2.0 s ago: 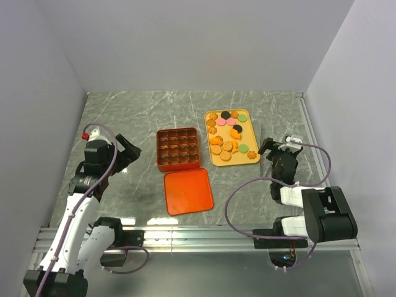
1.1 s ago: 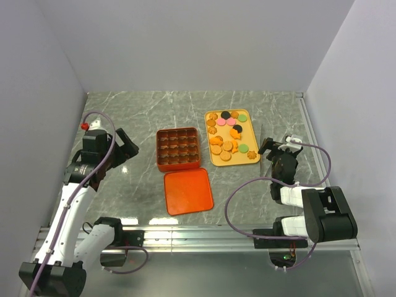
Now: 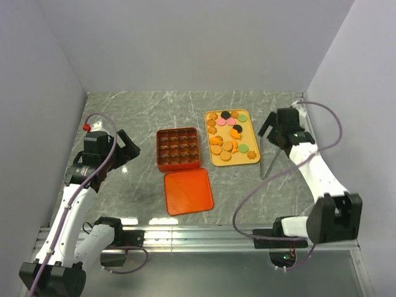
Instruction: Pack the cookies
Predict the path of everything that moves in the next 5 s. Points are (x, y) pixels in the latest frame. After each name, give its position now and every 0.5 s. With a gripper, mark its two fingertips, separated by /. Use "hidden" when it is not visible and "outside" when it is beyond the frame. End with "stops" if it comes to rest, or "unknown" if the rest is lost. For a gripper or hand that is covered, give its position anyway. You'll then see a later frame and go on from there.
metal tongs: (269, 150) (269, 150) (270, 151) (272, 151) (273, 151) (271, 150) (267, 146) (260, 141) (254, 136) (246, 134) (240, 134)
robot's right gripper: (264, 133)/(282, 143) (258, 170)/(278, 178) (257, 174)/(275, 181) (265, 162)/(282, 171) (264, 157)/(280, 164) (263, 156)/(278, 160) (266, 156)/(272, 158) (259, 144)/(266, 145) (251, 147)/(258, 148) (243, 140)/(253, 141) (238, 139)/(250, 139)

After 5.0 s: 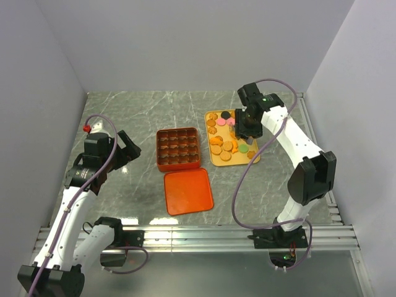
metal tongs: (241, 134) (238, 135) (239, 140) (240, 135) (222, 127) (202, 136) (196, 145) (197, 146) (197, 146) (196, 150) (196, 153)
orange fish-shaped cookie: (235, 134) (235, 134) hidden (235, 130) (211, 119) (189, 131) (183, 141) (183, 151) (183, 152) (183, 151) (184, 148)
robot's right gripper: (238, 139)/(250, 139) (236, 142)/(247, 141) (237, 146)/(243, 145) (239, 144)/(245, 144) (221, 131)/(227, 131) (201, 142)/(206, 142) (196, 150)/(201, 149) (195, 151)/(203, 149) (195, 150)/(203, 149) (194, 160)/(202, 158) (195, 160)/(202, 158)

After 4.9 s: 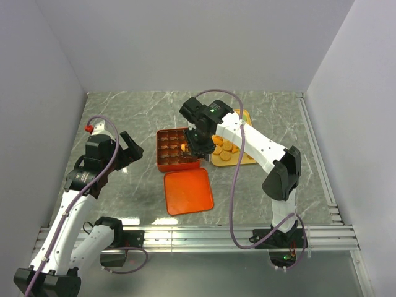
metal tongs: (196, 153) (197, 150) (191, 151) (188, 145) (186, 139) (189, 141) (192, 144) stops
orange fish-shaped cookie: (184, 148) (184, 145) (175, 146) (170, 140) (165, 134) (168, 138) (171, 141) stops
robot's right gripper: (195, 160)/(202, 158) (197, 156)/(202, 155) (191, 156)/(196, 155) (184, 150)/(188, 152) (185, 139)/(188, 143) (189, 145)/(192, 149) (192, 146)/(194, 150) (192, 144)/(194, 149) (192, 142)/(194, 147) (193, 147)/(194, 151) (191, 142)/(195, 153)

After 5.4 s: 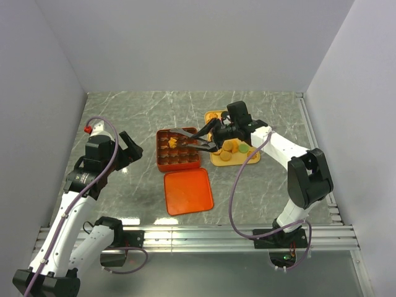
metal tongs: (192, 140) (214, 134) (237, 138) (243, 146) (238, 148) (234, 149) (234, 146) (232, 144) (231, 144) (229, 141) (227, 137)
orange fish-shaped cookie: (216, 142) (216, 142) (216, 142) (216, 142) (216, 142) (216, 142) (215, 141) (214, 140) (214, 138) (211, 137) (207, 137)
round tan sandwich cookie: (227, 146) (227, 146) (227, 146) (227, 146) (227, 146) (226, 145) (224, 143) (223, 142) (222, 141) (219, 138) (216, 134)
golden-brown round cookie: hidden (218, 139) (218, 139) (218, 139) (218, 139) (218, 139) (218, 139) (217, 138) (216, 137) (213, 136) (211, 135)
robot's right gripper: (191, 138)/(195, 148) (211, 132)/(217, 140) (241, 145)/(251, 148) (240, 151)/(250, 153) (236, 152)/(246, 153) (234, 155)/(241, 155) (233, 148)/(238, 149) (230, 148)/(239, 148) (229, 149)/(236, 149) (228, 146)/(234, 147) (223, 140)/(228, 141)

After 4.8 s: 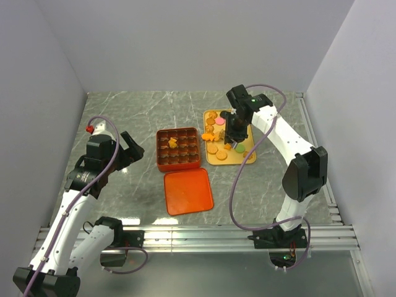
metal tongs: (227, 139) (226, 134) (218, 132) (209, 136) (205, 142) (204, 146) (202, 149) (200, 153) (198, 152) (194, 145) (193, 147)
orange fish-shaped cookie: (173, 143) (173, 143) (173, 143) (173, 143) (173, 143) (173, 143) (170, 142) (167, 142) stops
round tan sandwich cookie: (217, 136) (213, 131) (203, 128) (193, 132) (191, 137) (192, 140) (189, 138) (186, 136) (182, 134) (179, 127) hidden
robot's right gripper: (225, 143)/(230, 144) (224, 138)/(228, 139) (218, 131)/(223, 131) (205, 142)/(209, 142) (206, 148)/(211, 147) (204, 151)/(209, 149) (202, 154)/(206, 152) (203, 162)/(207, 160) (199, 159)/(204, 157) (196, 149)/(201, 147) (198, 157)/(202, 155)

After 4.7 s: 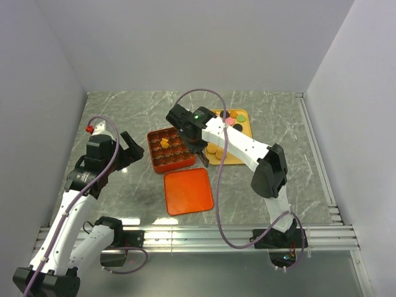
metal tongs: (192, 145) (193, 149) (202, 139) (218, 141) (225, 145) (221, 143) (217, 143) (216, 141) (216, 140) (213, 134) (205, 128)
orange fish-shaped cookie: hidden hidden (204, 137) (204, 137) (204, 137) (204, 137) (203, 137) (203, 136) (202, 134) (197, 128) (188, 120)
round tan sandwich cookie: hidden hidden (196, 108) (210, 121) (220, 132) (222, 134) hidden hidden hidden hidden (222, 134)
robot's right gripper: (196, 152)/(200, 150) (199, 159)/(203, 156) (198, 149)/(202, 147) (231, 150)/(236, 150) (224, 154)/(234, 154) (219, 149)/(228, 150) (215, 147)/(224, 148) (214, 147)/(222, 148) (214, 146)/(218, 147) (214, 139)/(218, 139) (204, 135)/(208, 135)

